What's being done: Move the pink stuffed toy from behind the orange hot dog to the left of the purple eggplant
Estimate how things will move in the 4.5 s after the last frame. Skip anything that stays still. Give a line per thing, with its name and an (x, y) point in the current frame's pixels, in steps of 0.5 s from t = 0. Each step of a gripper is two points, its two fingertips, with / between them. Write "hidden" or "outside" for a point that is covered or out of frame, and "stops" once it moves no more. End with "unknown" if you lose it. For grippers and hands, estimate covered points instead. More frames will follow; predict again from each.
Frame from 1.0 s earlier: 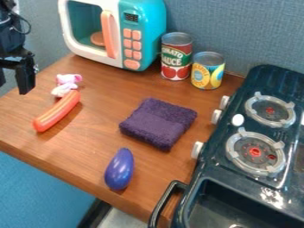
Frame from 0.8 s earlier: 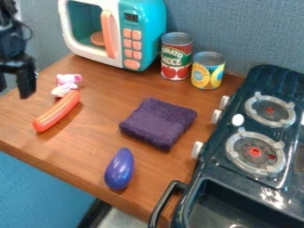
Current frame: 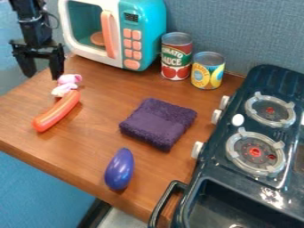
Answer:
pink stuffed toy: (67, 85) (66, 84) (65, 83) (66, 102) (67, 121) (68, 140) (71, 150) (70, 148) stops
black robot gripper: (29, 77)/(56, 79) (42, 79)/(67, 81) (54, 86)/(69, 87) (56, 102)/(70, 106) (58, 119)/(72, 125) (61, 136)/(73, 144) (64, 147)/(76, 155) (51, 145)/(72, 151) (40, 136)/(63, 141) (18, 111)/(41, 115)

